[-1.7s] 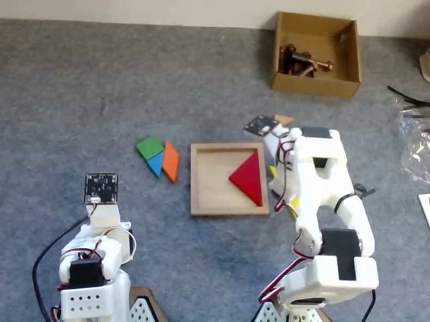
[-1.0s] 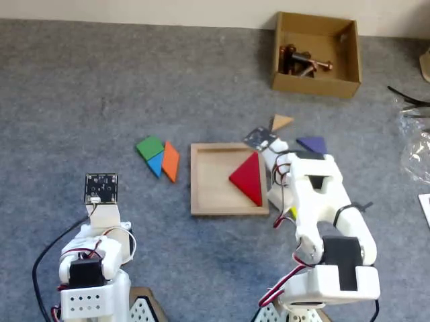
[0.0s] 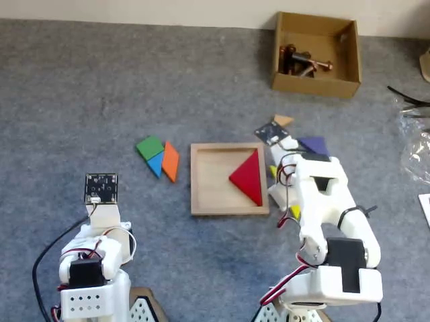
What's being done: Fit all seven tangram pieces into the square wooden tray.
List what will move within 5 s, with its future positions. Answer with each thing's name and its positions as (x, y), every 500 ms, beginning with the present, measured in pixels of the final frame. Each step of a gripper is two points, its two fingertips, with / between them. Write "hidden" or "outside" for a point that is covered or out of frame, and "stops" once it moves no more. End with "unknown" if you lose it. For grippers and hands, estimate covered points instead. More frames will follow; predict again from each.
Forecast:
large yellow triangle: (292, 187) (289, 182) (286, 177) (283, 172) (282, 171) (280, 171) (280, 170) (281, 169) (284, 166) stops
right gripper: (282, 197)/(308, 179) (283, 194)/(306, 176) (284, 191)/(304, 174) (286, 188)/(302, 171) (289, 181)/(305, 166) (292, 173)/(308, 161) (283, 170)/(300, 155) (277, 173)/(297, 155) (277, 172)/(300, 155) (277, 167)/(301, 153) (276, 161)/(301, 147)

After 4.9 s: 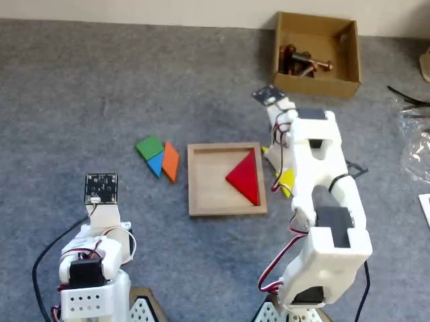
right gripper: (277, 163)/(301, 149) (275, 154)/(300, 141) (273, 149)/(300, 136) (274, 164)/(301, 148) (275, 175)/(303, 156) (274, 172)/(302, 153) (272, 174)/(301, 155) (271, 175)/(301, 157) stops

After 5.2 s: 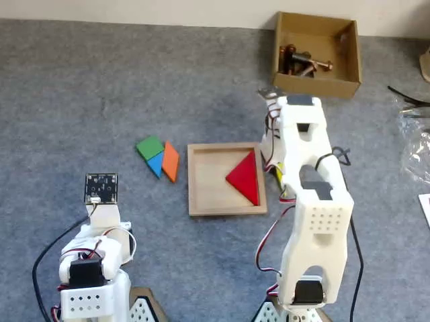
large yellow triangle: (284, 167) (284, 167) (284, 167) (285, 167) (286, 168) (280, 166) (277, 156) (250, 166) (217, 183) (220, 189) (222, 193)
right gripper: (272, 173)/(302, 160) (273, 172)/(303, 161) (273, 171)/(303, 161) (273, 170)/(304, 162) (274, 170)/(305, 162) (269, 169)/(299, 160) (266, 161)/(294, 148) (242, 176)/(261, 155) (213, 197)/(220, 168) (219, 204)/(221, 173) (220, 209)/(223, 178)

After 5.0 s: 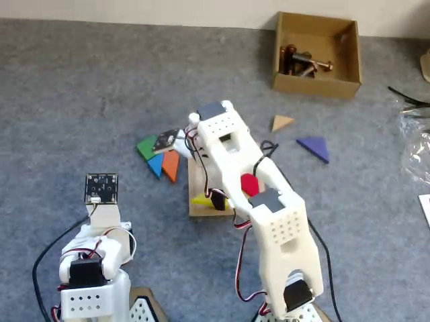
large red triangle: (246, 177) (246, 177) (247, 177) (247, 177) (247, 177) (247, 177) (247, 176) (246, 172) (241, 164) stops
right gripper: (220, 209)/(223, 178) (219, 208)/(223, 177) (224, 210)/(225, 179) (225, 211)/(226, 180) (225, 211)/(226, 180) (224, 211)/(226, 180) (223, 210)/(225, 179) (220, 205)/(223, 174) (216, 189)/(221, 164) (222, 185)/(226, 161) (218, 183)/(224, 161)

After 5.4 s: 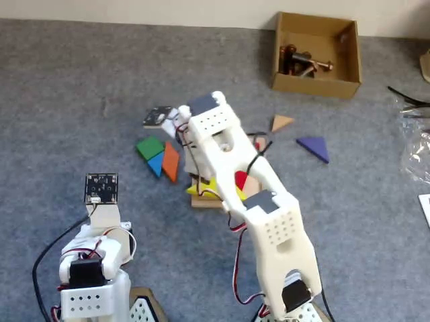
large yellow triangle: (219, 187) (219, 187) (220, 188) (222, 192) (225, 194) (227, 197) stops
large red triangle: (241, 164) (241, 164) (242, 165) (243, 166) (244, 167) (245, 167) (246, 168) stops
right gripper: (204, 184)/(215, 164) (192, 184)/(204, 166) (186, 195)/(198, 177) (191, 197)/(203, 178) (197, 192)/(208, 174) (203, 188)/(214, 171) (218, 175)/(229, 160) (234, 166)/(245, 153) (239, 162)/(250, 149) (237, 158)/(249, 146) (236, 156)/(248, 143)

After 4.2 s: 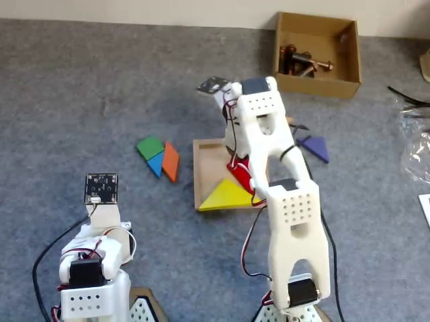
right gripper: (238, 160)/(249, 147) (237, 157)/(249, 145) (235, 155)/(248, 143) (233, 157)/(246, 145) (226, 178)/(237, 166) (218, 199)/(229, 188) (213, 213)/(224, 201) (213, 215)/(224, 203) (213, 216)/(224, 204) (215, 214)/(226, 203) (218, 213)/(228, 201)

